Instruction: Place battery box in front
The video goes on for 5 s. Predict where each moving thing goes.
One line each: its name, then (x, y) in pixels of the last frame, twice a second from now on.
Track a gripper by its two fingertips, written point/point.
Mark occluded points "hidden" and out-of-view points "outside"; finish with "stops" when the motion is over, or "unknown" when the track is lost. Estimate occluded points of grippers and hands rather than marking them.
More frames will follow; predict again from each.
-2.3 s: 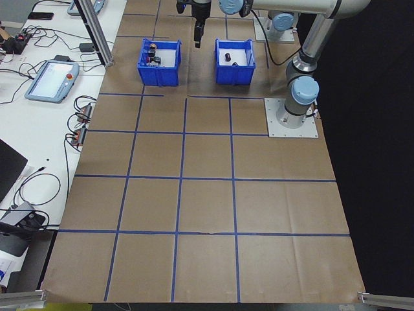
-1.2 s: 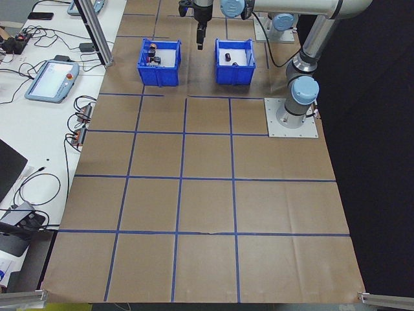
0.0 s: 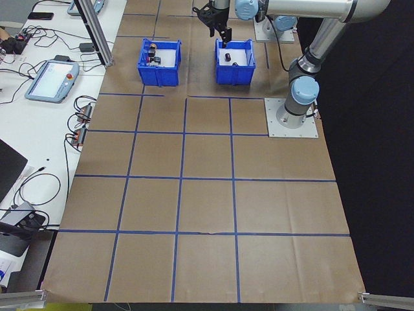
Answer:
blue bin with black batteries: (235, 62) (235, 62) (235, 62) (235, 62) (235, 62) (235, 62) (235, 62) (234, 62) (228, 63) (224, 64) (219, 66)
blue bin with colored push buttons: (159, 63) (159, 63) (159, 63) (159, 63) (159, 63) (158, 62) (156, 62) (155, 62) (155, 61) (153, 59) (151, 57)
right gripper: (224, 47)/(212, 37) (245, 47)/(229, 41) (261, 50)/(243, 47) (264, 53)/(246, 51) (262, 56)/(245, 54) (262, 59)/(246, 57) (260, 61)/(247, 60) (254, 60)/(249, 60) (249, 61)/(244, 60) (244, 62)/(239, 61) (240, 64)/(235, 63)
left gripper: outside (159, 6)/(173, 14) (160, 15)/(176, 20) (166, 33)/(184, 35) (175, 52)/(193, 52) (174, 55)/(191, 55) (172, 56)/(189, 57) (169, 55)/(186, 56) (167, 54)/(183, 54) (166, 49)/(178, 50) (165, 44)/(172, 45)

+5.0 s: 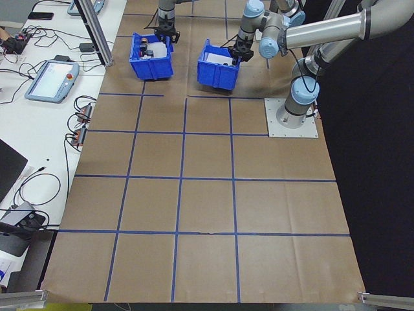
blue bin with black batteries: (219, 66) (214, 66) (200, 68) (180, 67) (163, 61) (159, 57) stops
blue bin with colored push buttons: (151, 56) (148, 33) (153, 15) (165, 8) (183, 2) (194, 0) (201, 0) (207, 7) (212, 18) (217, 29) (219, 36)
right gripper: (239, 64)/(234, 63) (235, 65)/(230, 64) (222, 69)/(217, 67) (201, 70)/(196, 68) (183, 62)/(178, 61) (178, 56)/(172, 55) (176, 52)/(171, 51) (179, 50)/(171, 47) (185, 48)/(173, 43) (190, 47)/(175, 39) (191, 48)/(180, 40)
left gripper: (165, 44)/(171, 45) (161, 19)/(167, 20) outside outside outside outside outside outside outside (233, 20)/(238, 20) (233, 25)/(238, 25)

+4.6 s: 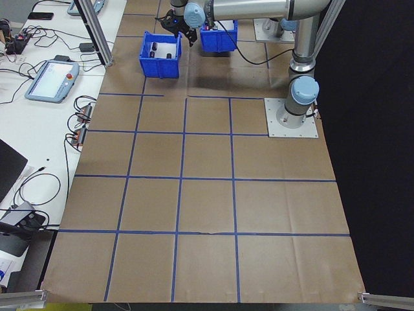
blue bin with colored push buttons: (219, 31) (219, 38) (220, 44) (221, 49) (221, 50) stops
right gripper: (191, 47)/(176, 38) (191, 49)/(181, 41) (190, 51)/(187, 44) (189, 52)/(189, 46) (187, 54)/(187, 47) stops
left gripper: (233, 20)/(238, 20) (233, 27)/(239, 27) (234, 33)/(239, 33) (233, 37)/(240, 37) (229, 37)/(240, 38) (225, 37)/(241, 39) outside outside outside outside outside

